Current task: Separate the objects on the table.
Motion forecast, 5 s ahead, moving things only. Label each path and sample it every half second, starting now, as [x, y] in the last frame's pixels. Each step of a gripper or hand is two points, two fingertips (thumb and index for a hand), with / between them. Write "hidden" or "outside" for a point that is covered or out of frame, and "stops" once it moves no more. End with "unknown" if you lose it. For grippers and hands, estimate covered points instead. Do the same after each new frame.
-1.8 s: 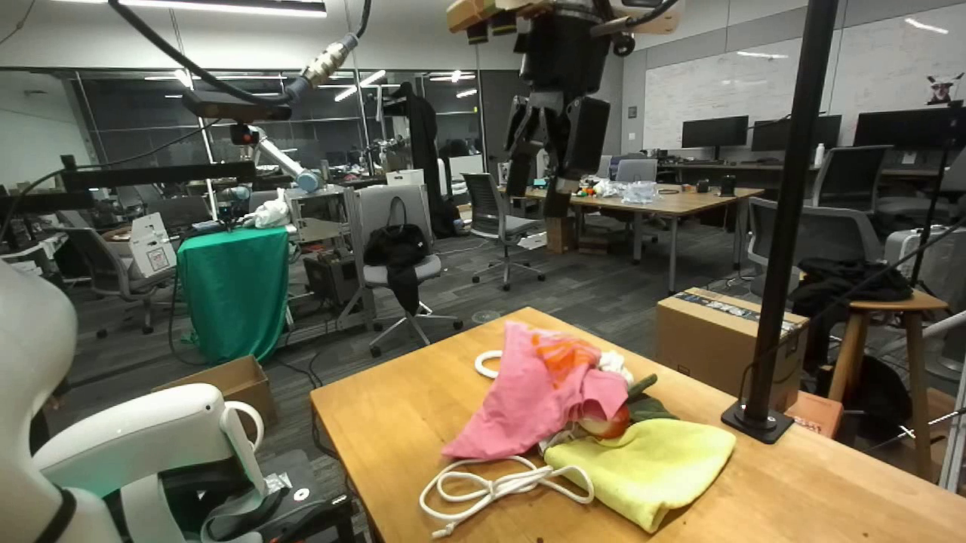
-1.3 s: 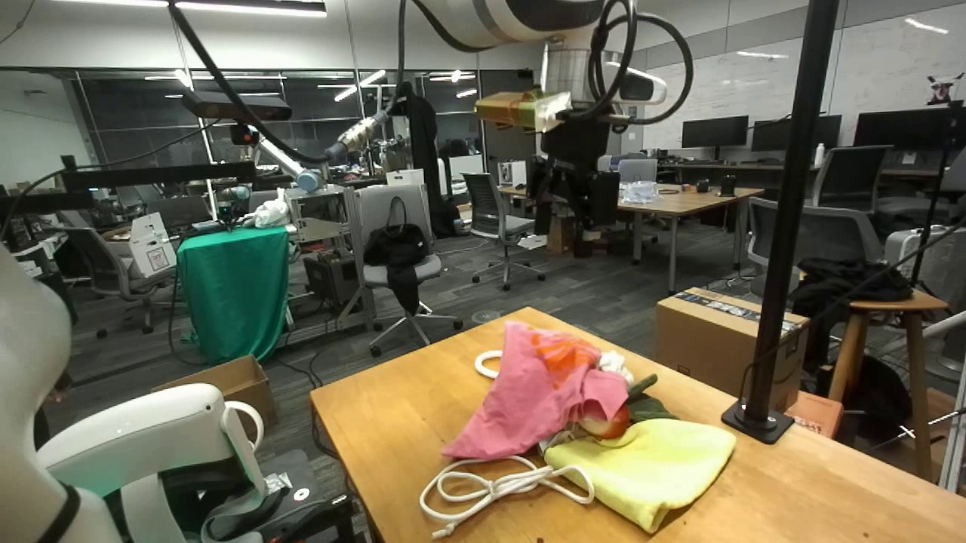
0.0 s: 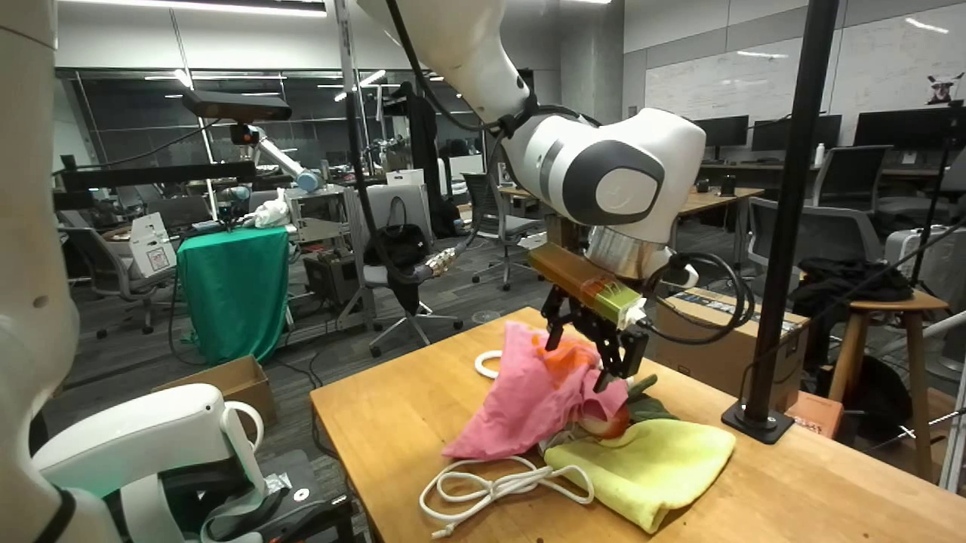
pink cloth with orange print: [531, 392] [531, 392] [531, 392] [530, 395] [528, 398] [544, 393] [589, 348] [657, 291] [744, 234] [859, 193] [934, 234]
red plush vegetable with green leaves: [622, 413] [622, 413] [622, 413] [622, 415] [622, 416] [631, 394] [674, 328] [752, 254] [849, 180] [915, 115] hidden
peach cloth: hidden hidden hidden hidden hidden [595, 400] [604, 374] [644, 339] [731, 307] [870, 322] [957, 400]
gripper: [599, 391]/[553, 353] [585, 394]/[537, 358] [605, 397]/[557, 367] [624, 414]/[575, 387] [608, 412]/[582, 398] [602, 388]/[594, 384] [640, 307]/[632, 303] [698, 221]/[689, 219] [782, 157]/[772, 155] [935, 61]/[921, 61] outside

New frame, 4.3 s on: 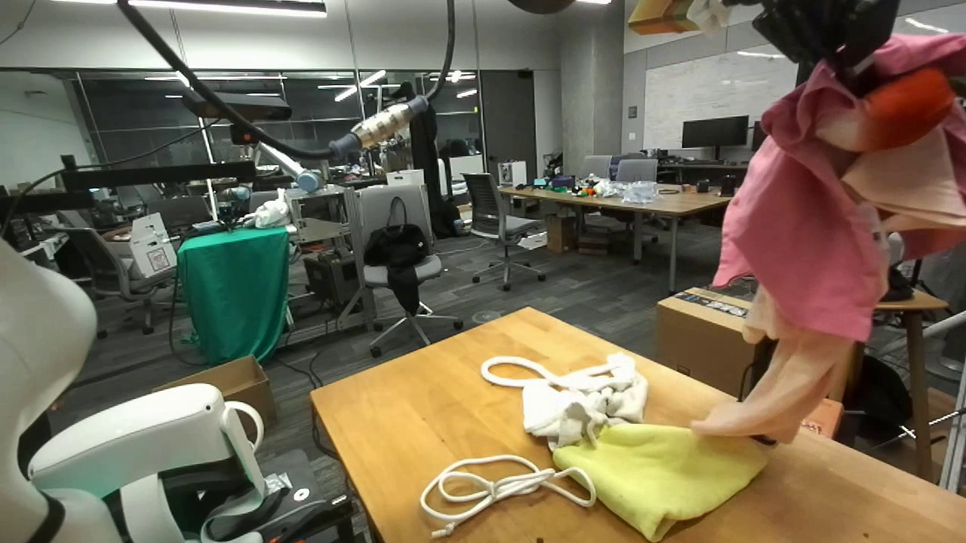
pink cloth with orange print: [823, 189] [932, 203] [921, 308] [902, 419] [883, 531] stops
peach cloth: [830, 287] [949, 393] hidden hidden hidden hidden hidden hidden hidden hidden hidden
gripper: [871, 90]/[859, 89] outside outside outside outside outside/[940, 309] outside/[830, 523] outside outside outside outside

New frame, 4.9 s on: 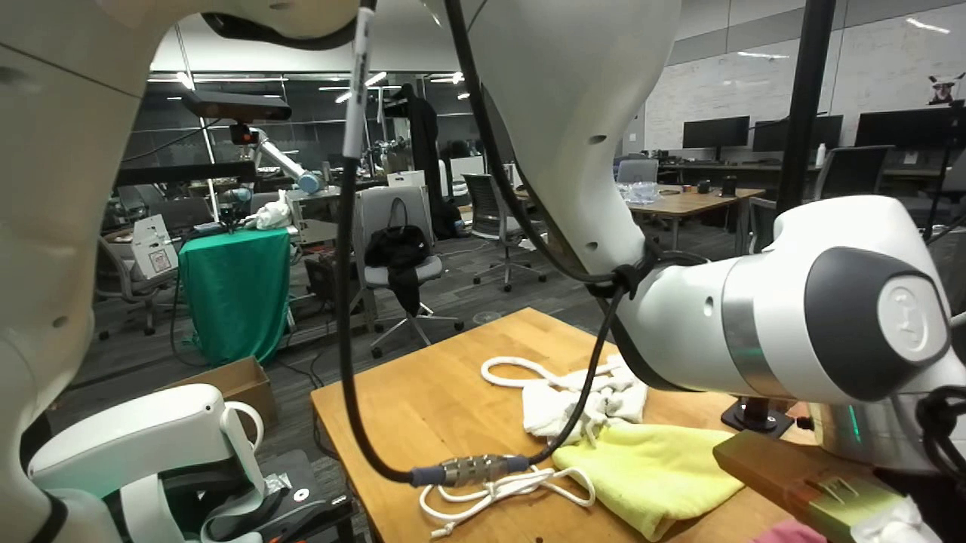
red plush vegetable with green leaves: hidden hidden hidden hidden hidden hidden hidden [718, 416] [617, 326] [560, 291] [534, 279]
human hand: outside outside outside outside outside outside outside outside [74, 241]/[92, 248] [111, 234]/[130, 239] [132, 237]/[151, 238]
gripper: outside outside outside outside outside outside outside [692, 370]/[680, 370] [603, 302]/[595, 302] [549, 273]/[542, 273] [529, 265]/[524, 264]

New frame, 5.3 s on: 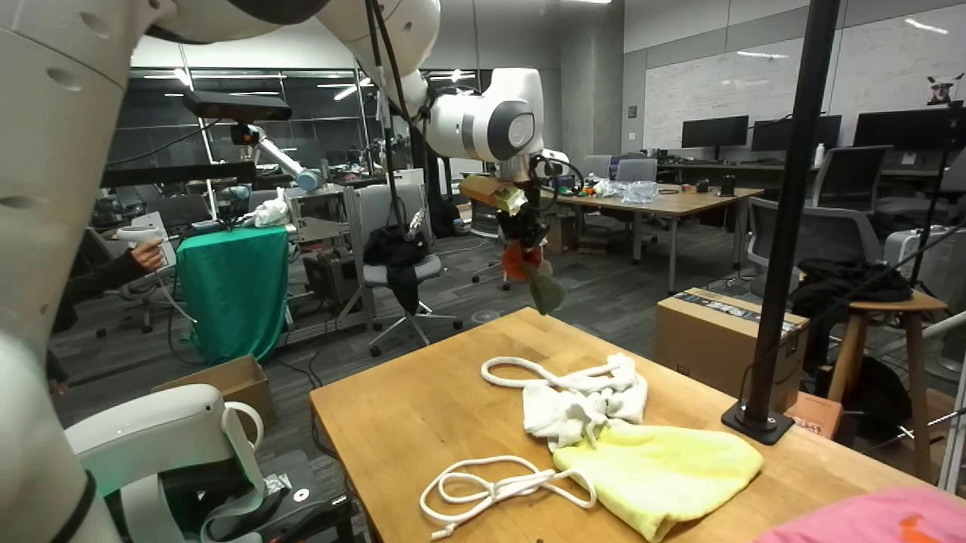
red plush vegetable with green leaves: [531, 275] [522, 285] [518, 301] [515, 314] [506, 327] stops
human hand: [143, 240]/[162, 241] [153, 253]/[170, 253] [156, 262]/[173, 261] [147, 262]/[164, 261] [121, 263]/[138, 265] outside outside outside outside outside outside
gripper: [526, 260]/[522, 258] [516, 268]/[513, 266] [511, 290]/[509, 287] [514, 296]/[508, 287] [519, 299]/[503, 280] [561, 301]/[540, 283] [679, 341]/[647, 319] [777, 426]/[737, 387] [794, 528]/[765, 469] outside/[748, 505] outside/[745, 525]

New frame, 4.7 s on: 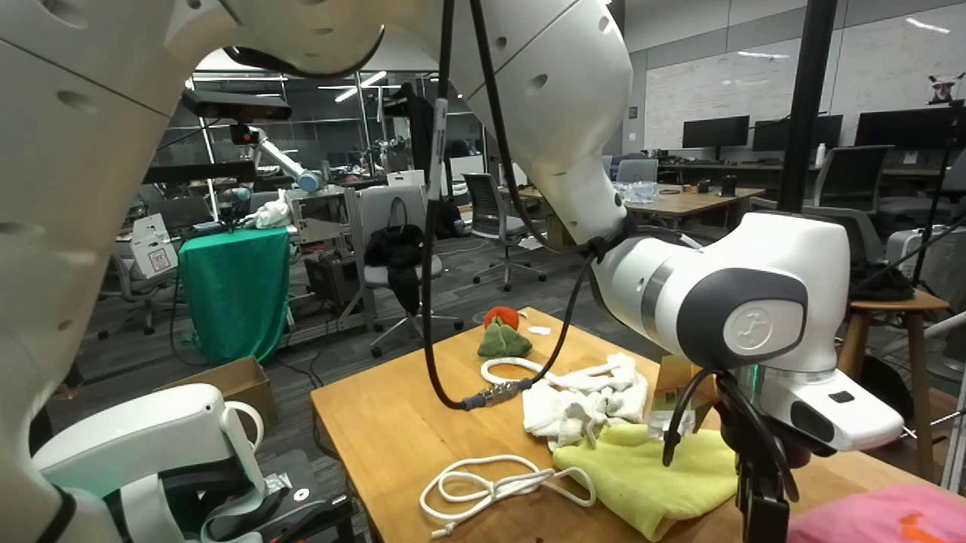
pink cloth with orange print: [883, 531] [883, 530] [883, 529] [883, 529] [886, 530] [891, 529] [900, 506] [918, 463] [911, 381] [872, 290] [753, 283]
gripper: outside/[747, 512] outside/[742, 528] outside/[722, 537] outside outside outside [817, 509]/[816, 504] [893, 359]/[890, 355] [936, 213]/[932, 210] [875, 99]/[872, 96] [698, 125]/[696, 123]

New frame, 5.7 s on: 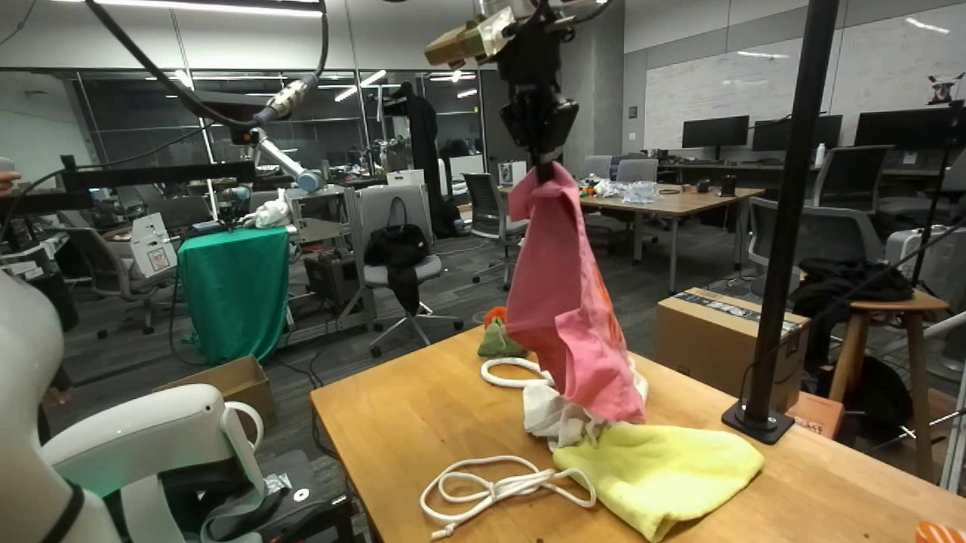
pink cloth with orange print: [569, 302] [478, 306] [444, 321] [397, 320] [358, 296] [387, 315] [380, 342] [369, 369] [363, 387] [359, 402] [355, 418]
human hand: [3, 170]/[20, 176] [14, 175]/[36, 180] [20, 169]/[54, 176] [25, 145]/[59, 150] [36, 173]/[63, 178] [40, 181]/[65, 185] [45, 190]/[69, 196] [49, 199]/[73, 207] outside outside outside
gripper: [546, 181]/[544, 180] [469, 215]/[466, 214] [427, 233]/[424, 233] [375, 223]/[372, 222] [359, 203]/[356, 202] [367, 227]/[365, 226] [353, 245]/[351, 243] [357, 257]/[346, 249] [372, 262]/[342, 238] [423, 275]/[390, 248] [523, 304]/[486, 278]

